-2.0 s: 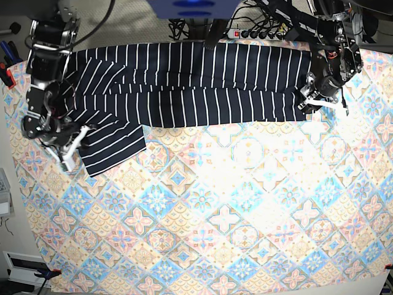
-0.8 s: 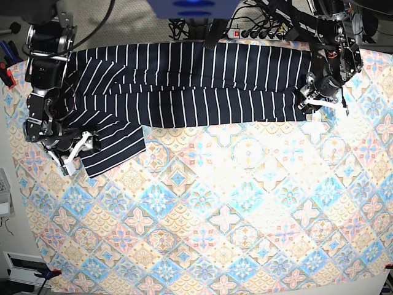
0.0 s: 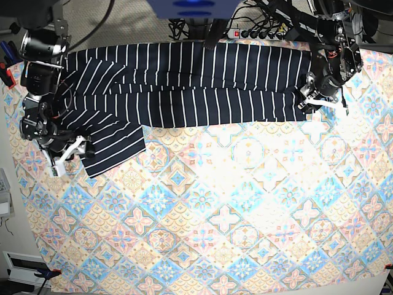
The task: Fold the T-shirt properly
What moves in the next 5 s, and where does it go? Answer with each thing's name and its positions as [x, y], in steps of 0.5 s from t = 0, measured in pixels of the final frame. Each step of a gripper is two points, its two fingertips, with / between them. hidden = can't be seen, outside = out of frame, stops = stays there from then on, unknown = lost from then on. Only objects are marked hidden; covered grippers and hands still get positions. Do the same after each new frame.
navy T-shirt with white stripes: [175, 92] [175, 92] [175, 92] [174, 90] [174, 86] [173, 83] stops
robot's left gripper: [307, 99]/[301, 105] [307, 99]/[301, 105] [307, 100]/[301, 105] [307, 100]/[301, 105] [307, 100]/[301, 106] [308, 103]/[301, 109] [308, 103]/[301, 108] [309, 99]/[297, 109] [317, 91]/[302, 102] [316, 85]/[299, 94] [310, 82]/[291, 87]
robot's right gripper: [93, 147]/[76, 149] [96, 142]/[79, 146] [91, 140]/[90, 140] [70, 135]/[70, 135] [58, 107]/[57, 107] [59, 89]/[58, 90] [50, 71]/[43, 73] [72, 91]/[60, 95] [117, 84]/[107, 93] [128, 85]/[118, 94] [127, 84]/[118, 92]

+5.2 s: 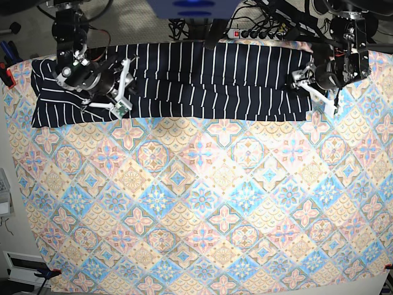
navy T-shirt with white stripes: [173, 82] [173, 82] [173, 82] [173, 85] [174, 86] [176, 87] [167, 87] [156, 87] stops
robot's left gripper: [306, 77]/[286, 82] [302, 76]/[286, 81] [294, 82]/[285, 83] [277, 87]/[271, 88] [320, 98]/[319, 99] [292, 107]/[290, 107] [225, 86]/[223, 86] [194, 87]/[192, 86] [194, 92]/[182, 86] [221, 106]/[200, 95] [223, 97]/[212, 90]
robot's right gripper: [130, 84]/[120, 92] [130, 83]/[121, 92] [130, 83]/[121, 92] [130, 82]/[121, 91] [130, 82]/[121, 91] [135, 78]/[126, 87] [107, 89]/[105, 90] [106, 88]/[104, 89] stops

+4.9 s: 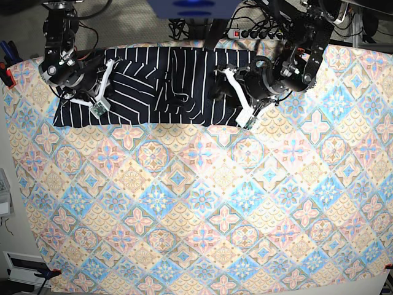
navy T-shirt with white stripes: [155, 87] [155, 87] [155, 87] [155, 87] [156, 88] [163, 90] [185, 92] [190, 93] [192, 93] [193, 93] [185, 96]
robot's left gripper: [228, 96]/[213, 88] [258, 89]/[248, 84] [279, 93]/[262, 94] [257, 87]/[241, 87] [240, 95]/[229, 96] [260, 107]/[256, 107] [284, 105]/[279, 105] [283, 105]/[278, 105] [282, 105]/[278, 106] [281, 105]/[277, 105] [271, 103]/[267, 103]
robot's right gripper: [107, 85]/[105, 87] [107, 85]/[105, 86] [107, 85]/[106, 86] [108, 85]/[106, 86] [107, 85]/[105, 87] [107, 90]/[103, 92] [105, 92]/[90, 102] [109, 91]/[94, 98] [115, 88]/[103, 91] [120, 89]/[118, 90] [91, 114]/[91, 114]

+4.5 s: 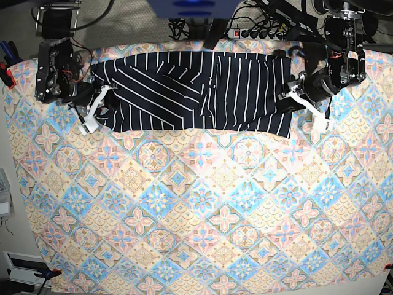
navy T-shirt with white stripes: [193, 93] [185, 96] [177, 99] [170, 102] [169, 102] [168, 102] [169, 102] [171, 102] [174, 107] [187, 108] [207, 103]
robot's left gripper: [281, 105]/[277, 105] [271, 103]/[267, 103] [251, 112]/[246, 113] [256, 107]/[251, 107] stops
robot's right gripper: [120, 89]/[118, 90] [91, 114]/[91, 114] [82, 132]/[81, 133] [81, 106]/[77, 108] [79, 104]/[65, 109] [89, 101]/[72, 106] [91, 96]/[75, 99] [106, 96]/[96, 99] [99, 105]/[96, 106] [128, 104]/[126, 107] [192, 106]/[190, 109]

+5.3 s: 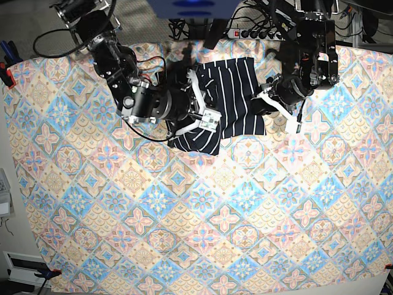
navy T-shirt with white stripes: [214, 103] [213, 102] [211, 102] [212, 102] [211, 100] [211, 100] [211, 100] [211, 100] [211, 100] [211, 100] [206, 101]
robot's left gripper: [258, 107]/[253, 107] [258, 107]/[253, 107] [260, 107]/[252, 107] [262, 99]/[251, 100] [262, 100]/[251, 101] [268, 105]/[257, 105] [250, 97]/[238, 94] [247, 86]/[235, 81] [238, 76]/[227, 69] [242, 65]/[235, 60] [254, 80]/[248, 76]
robot's right gripper: [206, 104]/[204, 107] [212, 96]/[212, 100] [206, 101]/[203, 115] [222, 93]/[220, 107] [238, 109]/[235, 124] [188, 128]/[185, 136] [208, 120]/[205, 126] [196, 137]/[193, 143] [185, 149]/[181, 155] [185, 142]/[181, 147] [163, 129]/[160, 132]

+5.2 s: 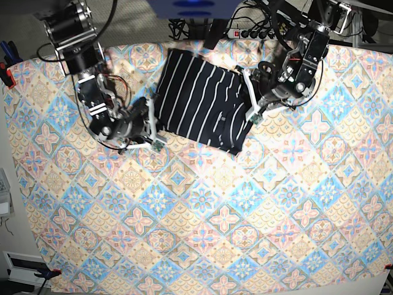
navy T-shirt with white stripes: [204, 101] [204, 106] [207, 111] [208, 112] [204, 113] [194, 116] [187, 117] [185, 118] [168, 128] [138, 144] [116, 154]
robot's left gripper: [257, 94]/[250, 90] [256, 137]/[250, 133] [281, 121]/[273, 120] [280, 97]/[272, 97] [271, 115]/[265, 117] [238, 139]/[231, 140] [250, 149]/[243, 150] [285, 122]/[278, 123] [295, 113]/[288, 115] [297, 113]/[290, 115] [301, 114]/[294, 116]
robot's right gripper: [151, 122]/[149, 124] [136, 106]/[134, 109] [157, 115]/[156, 118] [213, 104]/[212, 107] [207, 112]/[206, 115] [187, 117]/[185, 121] [199, 108]/[198, 111] [222, 93]/[221, 96] [196, 104]/[195, 106] [160, 125]/[159, 128] [131, 141]/[129, 143]

